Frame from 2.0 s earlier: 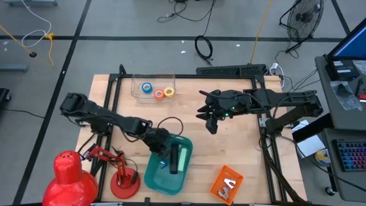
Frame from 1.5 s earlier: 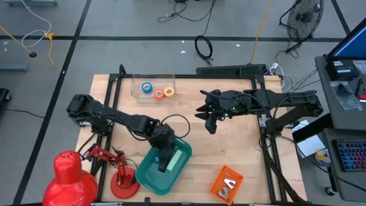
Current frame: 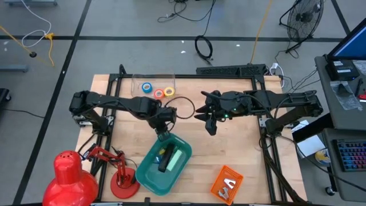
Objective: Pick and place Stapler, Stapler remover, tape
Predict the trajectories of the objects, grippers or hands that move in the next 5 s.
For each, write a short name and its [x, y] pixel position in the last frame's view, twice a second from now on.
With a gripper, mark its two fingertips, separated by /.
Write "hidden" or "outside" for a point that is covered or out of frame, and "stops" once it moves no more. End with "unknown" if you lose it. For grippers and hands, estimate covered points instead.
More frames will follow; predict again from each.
teal plastic basket: [164, 164] [164, 164] [164, 164] [166, 167] [171, 172] [173, 175] stops
robot's left gripper: [162, 126]/[164, 129] [163, 131]/[165, 137] [162, 132]/[163, 133] [160, 141]/[160, 141] [158, 148]/[159, 149] [161, 146]/[165, 150] [167, 126]/[171, 130] [162, 110]/[166, 115] [153, 118]/[155, 123] [157, 125]/[159, 131] [159, 128]/[162, 133]
robot's right gripper: [194, 117]/[196, 112] [194, 116]/[196, 112] [194, 116]/[196, 112] [194, 116]/[196, 112] [194, 116]/[196, 112] [194, 117]/[196, 112] [195, 117]/[196, 112] [196, 108]/[199, 104] [191, 102]/[194, 99] [184, 102]/[187, 99] [183, 101]/[186, 98]

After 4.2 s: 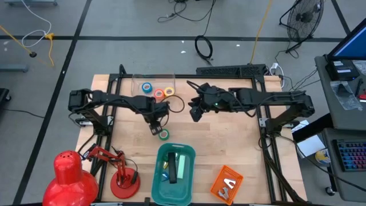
green tape roll: [164, 134] [164, 135] [164, 135] [163, 124] [162, 111] [159, 101] [152, 96] [146, 93] [146, 96] stops
robot's left gripper: [153, 121]/[155, 126] [158, 126]/[160, 131] [159, 127]/[161, 132] [160, 130]/[161, 133] [162, 117]/[163, 118] [148, 90]/[149, 91] [139, 85]/[140, 85] [142, 91]/[143, 92] [143, 94]/[145, 97] [141, 94]/[144, 98] [145, 85]/[148, 88]
robot's right gripper: [189, 103]/[191, 100] [184, 102]/[187, 99] [183, 102]/[185, 99] [183, 102]/[185, 99] stops

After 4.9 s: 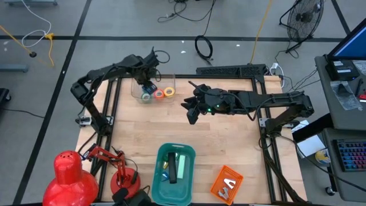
robot's left gripper: [144, 85]/[147, 89] [154, 99]/[156, 103] [165, 116]/[165, 120] [173, 131]/[172, 134] [175, 135]/[174, 138] [177, 132]/[179, 134] [176, 128]/[179, 128] [180, 112]/[183, 113] [191, 82]/[193, 83] [187, 81]/[188, 83] [178, 76]/[179, 77]
robot's right gripper: [181, 104]/[184, 101] [194, 110]/[198, 107] [191, 124]/[193, 122] [187, 124]/[189, 122] [193, 119]/[194, 117] [208, 126]/[209, 123] [213, 138]/[214, 135] [213, 128]/[213, 125] [216, 106]/[216, 103] [217, 90]/[218, 89] [215, 93]/[216, 92]

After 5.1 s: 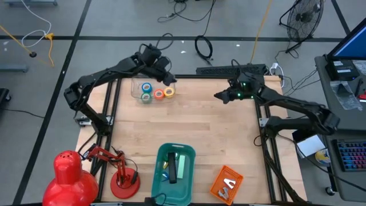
robot's left gripper: [176, 79]/[177, 80] [168, 102]/[170, 104] [161, 109]/[163, 111] [163, 129]/[164, 131] [167, 145]/[168, 147] [161, 148]/[162, 151] [165, 135]/[167, 137] [167, 129]/[169, 131] [167, 124]/[169, 126] stops
robot's right gripper: [214, 95]/[216, 94] [212, 104]/[213, 103] [207, 122]/[208, 120] [207, 131]/[208, 129] [208, 134]/[209, 132] [209, 137]/[211, 135] [210, 139]/[212, 136] [234, 152]/[234, 152] [230, 165]/[230, 165] [224, 166]/[224, 166] [220, 160]/[220, 160]

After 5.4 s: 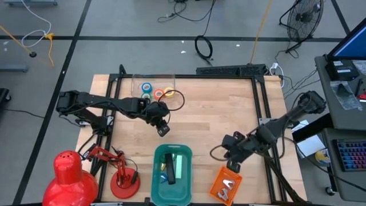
robot's left gripper: [166, 123]/[167, 126] [167, 129]/[169, 132] [170, 133]/[172, 136] [170, 137]/[172, 139] [170, 136]/[172, 139] [169, 136]/[171, 139] [169, 137]/[171, 140] [169, 137]/[171, 139] [169, 137]/[171, 139] [170, 136]/[171, 139] [175, 131]/[176, 134]
robot's right gripper: [225, 156]/[225, 156] [232, 169]/[232, 169] [235, 173]/[238, 167] [231, 173]/[235, 166] [231, 169]/[232, 169] [227, 168]/[227, 168] [226, 167]/[226, 167] [226, 168]/[226, 168] [225, 171]/[224, 169] [224, 171]/[224, 167] [214, 156]/[214, 151]

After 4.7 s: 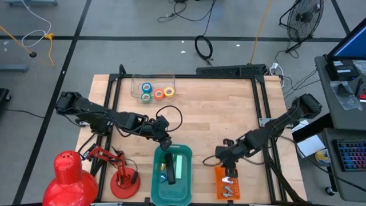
robot's left gripper: [170, 136]/[172, 138] [178, 121]/[179, 123] [155, 89]/[155, 91] [154, 86]/[154, 87] [160, 86]/[161, 88] [161, 89]/[162, 91] [161, 92]/[162, 94] [161, 95]/[162, 97] stops
robot's right gripper: [222, 168]/[222, 163] [209, 146]/[209, 141] [215, 130]/[215, 126] [227, 125]/[227, 125] [233, 127]/[233, 127] [234, 130]/[234, 130] [235, 131]/[235, 131] [231, 133]/[231, 133] [231, 132]/[231, 132] [231, 127]/[231, 127] [230, 124]/[230, 124]

